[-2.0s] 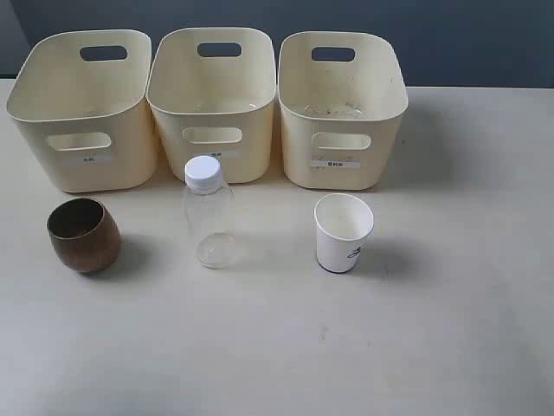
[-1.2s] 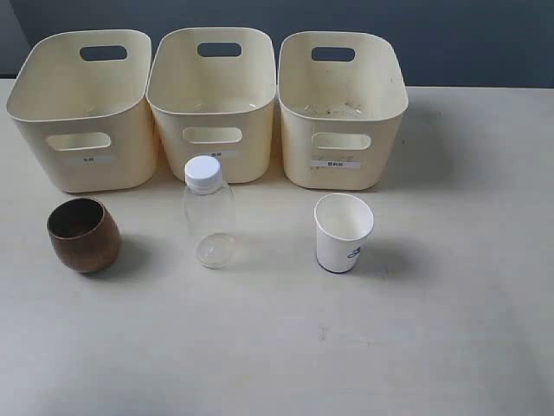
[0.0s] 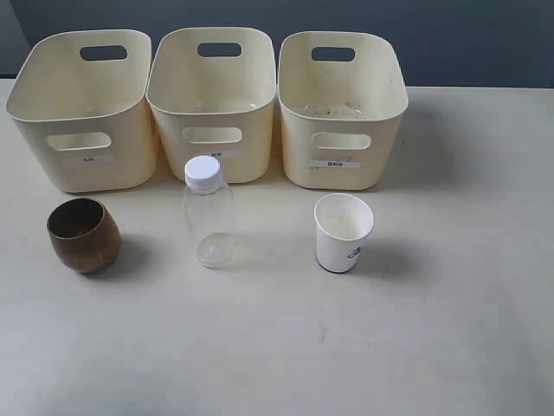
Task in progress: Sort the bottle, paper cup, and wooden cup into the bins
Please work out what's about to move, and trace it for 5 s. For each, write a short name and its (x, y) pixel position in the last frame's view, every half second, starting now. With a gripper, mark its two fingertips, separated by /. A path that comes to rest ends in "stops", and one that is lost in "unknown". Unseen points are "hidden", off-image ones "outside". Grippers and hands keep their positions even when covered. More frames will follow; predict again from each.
white paper cup: (343, 232) (343, 232) (343, 232) (343, 232) (343, 232) (343, 232) (342, 232) (340, 229) (331, 218) (274, 125) (227, 40)
robot's right gripper: outside (494, 47)/(494, 47) (262, 168)/(262, 168) (233, 325)/(242, 313) (224, 380)/(258, 329) (216, 359)/(248, 308) (226, 374)/(256, 326) (243, 349)/(245, 347) (241, 348)/(243, 346) (160, 240)/(162, 238) (44, 106)/(47, 104)

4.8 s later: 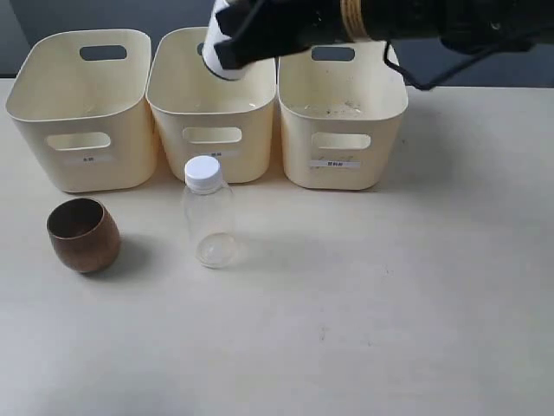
white paper cup: (230, 37) (222, 45) (199, 101) (195, 111) stops
clear plastic bottle with white cap: (209, 213) (209, 213) (209, 213) (209, 213) (209, 213) (209, 213) (209, 213) (210, 213) (212, 209) (214, 206) (235, 141)
robot's right gripper: (79, 143)/(82, 141) (73, 150)/(75, 148) (75, 189)/(103, 169) (36, 175)/(70, 151) outside (23, 326)/(62, 265) (49, 346)/(93, 271) (54, 344)/(97, 272) (55, 345)/(95, 275) (65, 333)/(88, 289) (52, 280)/(78, 233)

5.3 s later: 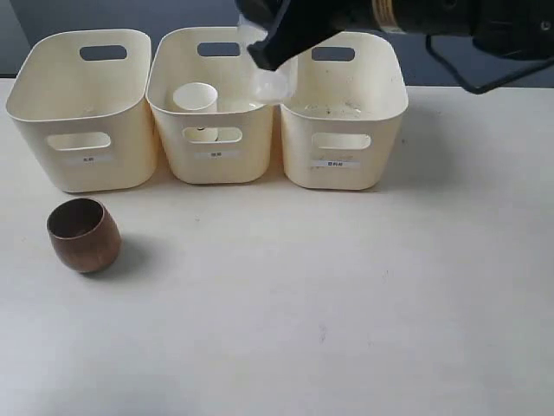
clear plastic bottle with white cap: (267, 45) (364, 49) (342, 94) (334, 103) (334, 108) stops
brown wooden cup: (84, 235) (84, 235) (84, 235) (84, 235) (84, 235) (84, 235) (84, 235) (84, 235) (84, 235) (86, 226) (73, 131)
robot's right gripper: (98, 123)/(133, 80) (226, 96)/(259, 76) (219, 148)/(246, 133) (218, 165)/(250, 147) (204, 146)/(242, 126) (52, 181)/(93, 132) outside outside outside outside outside

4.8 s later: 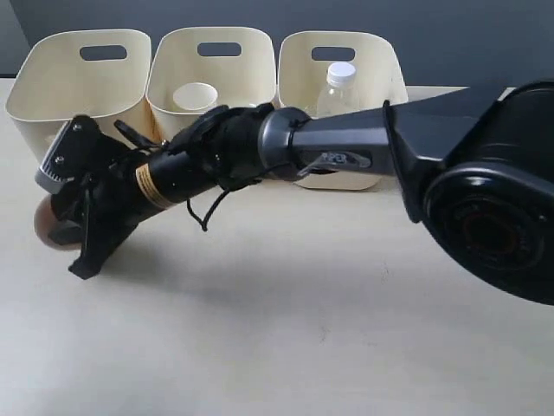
brown wooden cup: (70, 218) (78, 1) (111, 70) hidden (112, 96) (124, 95) (106, 96) (117, 96) (125, 95) (115, 95) (111, 96)
robot's right gripper: outside outside outside outside outside (112, 102)/(112, 102) outside outside outside outside outside

